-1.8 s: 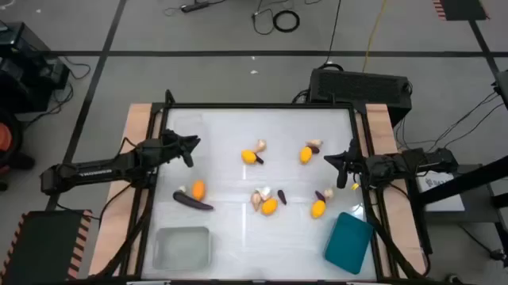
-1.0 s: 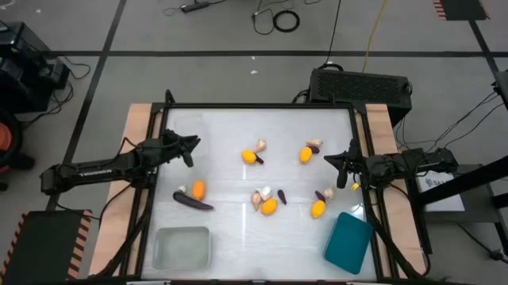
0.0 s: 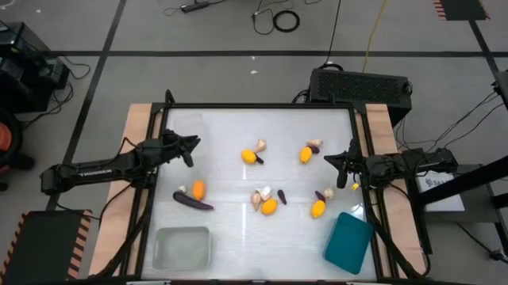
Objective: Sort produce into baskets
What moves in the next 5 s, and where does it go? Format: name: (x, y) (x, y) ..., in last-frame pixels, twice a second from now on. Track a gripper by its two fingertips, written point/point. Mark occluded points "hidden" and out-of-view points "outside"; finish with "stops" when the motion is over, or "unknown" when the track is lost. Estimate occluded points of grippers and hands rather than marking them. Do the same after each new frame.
robot's left gripper: (199, 137)/(201, 140) (199, 137)/(201, 140) (199, 137)/(201, 140) (199, 137)/(201, 140) (200, 138)/(202, 141) (203, 145)/(205, 147) (204, 151)/(205, 156) (195, 159)/(200, 163) (193, 176)/(199, 179) (192, 184)/(198, 189) (190, 184)/(201, 192)
robot's right gripper: (324, 157)/(324, 157) (324, 157)/(324, 157) (324, 157)/(324, 157) (324, 157)/(324, 157) (324, 157)/(324, 157) (324, 151)/(324, 151) (319, 149)/(319, 148) (306, 148)/(308, 141) (279, 153)/(283, 139) (261, 159)/(264, 144) (259, 157)/(263, 143)

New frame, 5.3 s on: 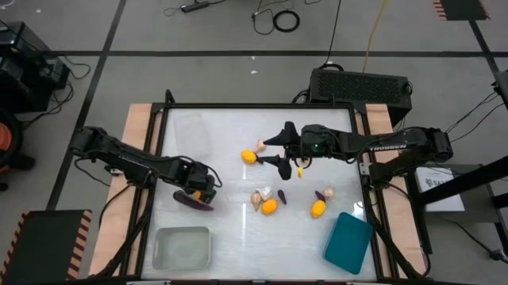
orange mango: (198, 190) hidden hidden hidden (186, 123) (183, 129) (187, 128) (193, 125) (198, 123) stops
robot's left gripper: (194, 187)/(207, 195) (194, 185)/(207, 194) (199, 184)/(206, 190) (197, 147)/(204, 153) (179, 127)/(188, 131) (180, 131)/(190, 132) (185, 131)/(194, 132) (194, 126)/(202, 129) (199, 123)/(206, 127) (194, 120)/(205, 126) (214, 129)/(220, 139)

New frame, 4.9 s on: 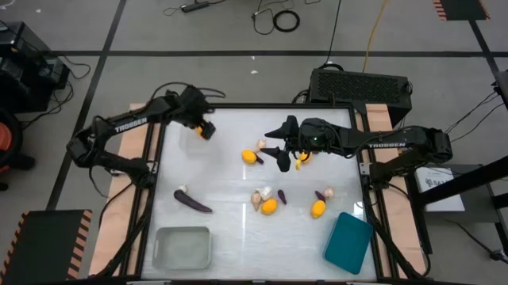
yellow lemon: (248, 157) (248, 157) (248, 157) (248, 158) (248, 157) (239, 150) (211, 130) (196, 121) (190, 118) stops
robot's left gripper: (206, 123)/(215, 132) (244, 149)/(239, 164) (255, 152)/(250, 166) (252, 149)/(247, 163) (250, 153)/(247, 165) (242, 148)/(241, 157) (213, 124)/(216, 132) (187, 128)/(193, 132) (186, 121)/(193, 121) stops
robot's right gripper: (260, 149)/(264, 136) (260, 150)/(266, 139) (263, 161)/(267, 150) (265, 166)/(269, 155) (266, 167)/(271, 155) (266, 167)/(271, 155) (265, 163)/(271, 152) (265, 154)/(270, 143) (265, 153)/(269, 140) (265, 156)/(269, 144) (264, 161)/(269, 152)

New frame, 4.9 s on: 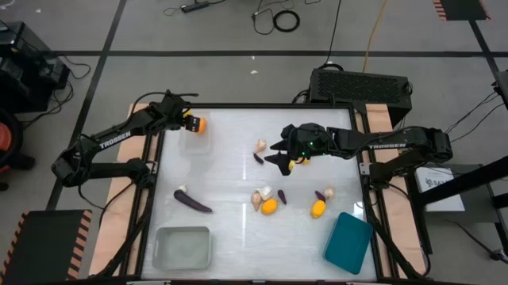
yellow lemon: (187, 118) (190, 124) (195, 134) (197, 139) hidden hidden hidden hidden hidden hidden hidden
robot's left gripper: (184, 118)/(194, 121) (184, 122)/(195, 125) (187, 119)/(200, 124) (226, 123)/(233, 130) (242, 138)/(248, 148) (244, 140)/(249, 152) stops
robot's right gripper: (264, 159)/(269, 149) (264, 177)/(269, 169) (270, 193)/(274, 185) (298, 188)/(305, 179) (314, 189)/(326, 182) (317, 200)/(331, 197) (312, 205)/(327, 203) (312, 204)/(327, 203) (311, 209)/(325, 207) (313, 211)/(324, 209) (304, 207)/(312, 205)

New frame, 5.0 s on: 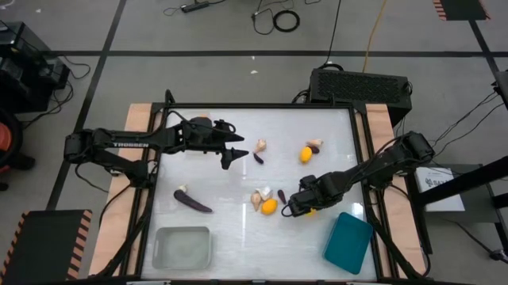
yellow lemon: (310, 207) (274, 170) (244, 137) (214, 122) (200, 127) (190, 134) stops
robot's left gripper: (244, 140)/(249, 153) (230, 138)/(237, 151) (172, 125)/(186, 134) (167, 135)/(182, 139) (168, 138)/(183, 138) (168, 133)/(182, 142) (184, 134)/(193, 148) (203, 132)/(210, 146) (252, 144)/(257, 157) (281, 170)/(286, 185) (279, 187)/(281, 203)
robot's right gripper: (304, 207)/(312, 205) (267, 180)/(273, 177) (248, 127)/(253, 124) (211, 124)/(215, 119) (197, 127)/(201, 120) (199, 131)/(206, 122) (213, 143)/(222, 135) (255, 162)/(264, 149) (287, 173)/(294, 156) (303, 181)/(310, 168) (300, 187)/(309, 178)

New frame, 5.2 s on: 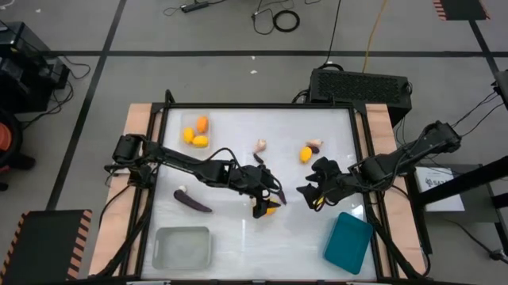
yellow lemon: (269, 207) (269, 207) (269, 207) (269, 207) (269, 207) (270, 207) (270, 208) (271, 208) (275, 201) (250, 176) (225, 151)
robot's left gripper: (279, 188)/(280, 205) (275, 200)/(279, 216) (268, 207)/(271, 225) (267, 205)/(271, 222) (268, 196)/(274, 211) (269, 200)/(275, 215) (269, 202)/(274, 216) (270, 205)/(274, 214) (276, 196)/(279, 206) (234, 144)/(240, 153) (200, 127)/(207, 133)
robot's right gripper: (297, 189)/(305, 179) (299, 196)/(303, 182) (299, 203)/(303, 190) (297, 201)/(303, 188) (298, 200)/(303, 188) (297, 200)/(303, 188) (297, 199)/(303, 187) (297, 198)/(303, 187) (297, 198)/(303, 187) (296, 198)/(303, 187) (291, 209)/(298, 198)

